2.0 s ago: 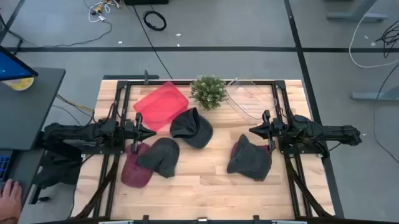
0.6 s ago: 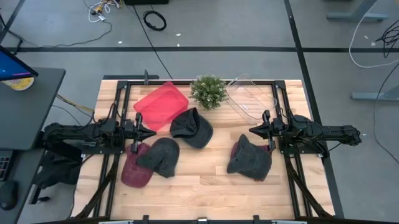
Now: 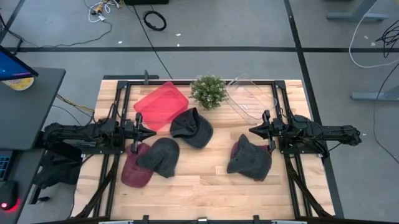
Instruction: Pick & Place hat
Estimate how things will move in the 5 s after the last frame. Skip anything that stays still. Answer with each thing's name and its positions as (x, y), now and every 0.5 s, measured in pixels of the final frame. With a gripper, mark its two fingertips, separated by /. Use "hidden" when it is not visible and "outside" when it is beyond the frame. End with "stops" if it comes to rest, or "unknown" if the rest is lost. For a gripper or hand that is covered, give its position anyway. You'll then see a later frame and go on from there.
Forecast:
robot's left gripper: (156, 133)/(156, 134) (156, 133)/(156, 134) (156, 133)/(156, 134) (156, 130)/(156, 131) (147, 117)/(147, 118) (142, 110)/(142, 111) (144, 104)/(144, 104) (148, 93)/(149, 93) (141, 90)/(141, 90) (148, 106)/(148, 107) (149, 105)/(149, 106)
robot's right gripper: (249, 131)/(249, 130) (249, 131)/(249, 130) (249, 131)/(249, 130) (251, 128)/(251, 128) (254, 120)/(254, 120) (258, 116)/(258, 116) (263, 111)/(263, 111) (264, 93)/(264, 93) (257, 79)/(257, 79) (245, 86)/(245, 86) (248, 120)/(250, 116)

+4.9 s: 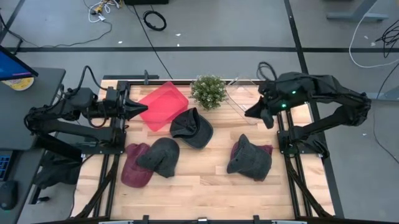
dark gray cap: (250, 159) (250, 159) (250, 159) (250, 159) (250, 158) (250, 157) (250, 151) (249, 125) (249, 103) (256, 86) (257, 82)
robot's left gripper: (149, 107)/(149, 108) (149, 101)/(149, 102) (152, 108)/(152, 110) (153, 107)/(154, 114) (157, 111)/(158, 119) stops
robot's right gripper: (246, 116)/(247, 113) (249, 129)/(258, 122) (246, 131)/(256, 126) (243, 146)/(254, 142) (241, 149)/(252, 146) (245, 148)/(248, 148) (250, 141)/(250, 141) (256, 116)/(256, 116) (255, 97)/(255, 97) (263, 82)/(263, 82) (265, 77)/(265, 77)

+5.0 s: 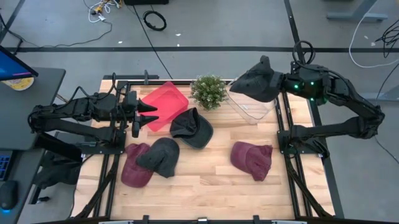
dark gray cap: (257, 82) (256, 79) (253, 86) (251, 93) (248, 96) (245, 97) (243, 96) (243, 95) stops
robot's right gripper: (265, 77)/(265, 77) (262, 71)/(262, 71) (258, 79)/(258, 79) (255, 86)/(255, 86) (249, 91)/(249, 91) (244, 92)/(244, 92) (242, 89)/(242, 89) (236, 88)/(242, 89) (240, 87)/(249, 88) (242, 88)/(248, 88) (237, 101)/(239, 101)

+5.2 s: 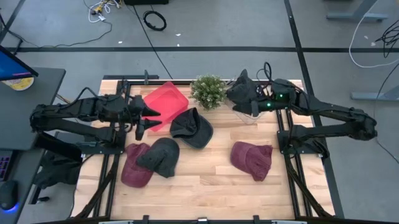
dark gray cap: (160, 157) (160, 157) (160, 157) (160, 157) (161, 157) (164, 155) (182, 142) (192, 136) (196, 133) (195, 132) (193, 130)
robot's left gripper: (161, 115)/(162, 123) (154, 142)/(154, 148) (155, 154)/(155, 166) (157, 149)/(157, 162) (159, 153)/(158, 158) (159, 151)/(159, 152) (172, 139)/(172, 139) (179, 125)/(179, 126) (188, 127)/(188, 128) stops
robot's right gripper: (233, 109)/(234, 108) (228, 120)/(229, 118) (224, 127)/(225, 124) (224, 127)/(225, 124) (223, 125)/(225, 122) (223, 125)/(225, 122) (224, 121)/(225, 119) (224, 118)/(223, 119) (217, 114)/(214, 117) (211, 118)/(210, 121) (210, 120)/(210, 120)

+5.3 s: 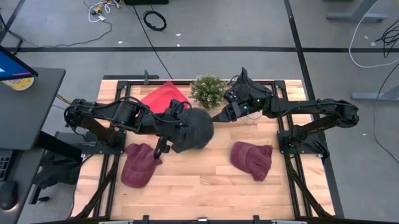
dark gray cap: (192, 129) (204, 121) (217, 112) (236, 96) (254, 82) (246, 83) (245, 87) (245, 90) (245, 92) (246, 96) (247, 100)
robot's left gripper: (188, 127)/(188, 127) (188, 122)/(187, 129) (186, 118)/(184, 134) (180, 107)/(182, 122) (181, 102)/(184, 117) (181, 101)/(185, 117) (182, 103)/(185, 118) (182, 103)/(185, 118) (182, 103)/(186, 118) (182, 103)/(186, 118) (185, 108)/(186, 123)
robot's right gripper: (210, 120)/(210, 120) (210, 120)/(210, 120) (224, 116)/(224, 116) (255, 99)/(255, 99) (268, 90)/(268, 90) (256, 92)/(256, 92) (255, 98)/(255, 98) (257, 104)/(257, 104) (254, 106)/(256, 106) (257, 104)/(263, 104) (264, 94)/(269, 94)

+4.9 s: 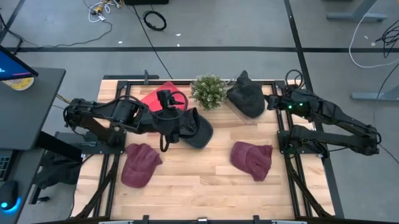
black cap with light-edged brim: (192, 128) (192, 128) (192, 128) (192, 128) (192, 128) (194, 131) (201, 138) (206, 135) (204, 139) (202, 138) (200, 137)
robot's left gripper: (184, 104)/(186, 119) (179, 122)/(180, 136) (178, 136)/(176, 149) (177, 132)/(177, 144) (180, 133)/(180, 143) (182, 137)/(182, 139) (192, 141)/(192, 142) (196, 134)/(196, 134) stops
robot's right gripper: (263, 96)/(269, 96) (261, 97)/(266, 96) (260, 96)/(265, 95) (260, 96)/(265, 95) (260, 95)/(265, 94) (260, 94)/(264, 93) (256, 102)/(259, 99) (256, 112)/(253, 106) (241, 131)/(237, 123) (233, 136)/(230, 127) (227, 137)/(226, 131)

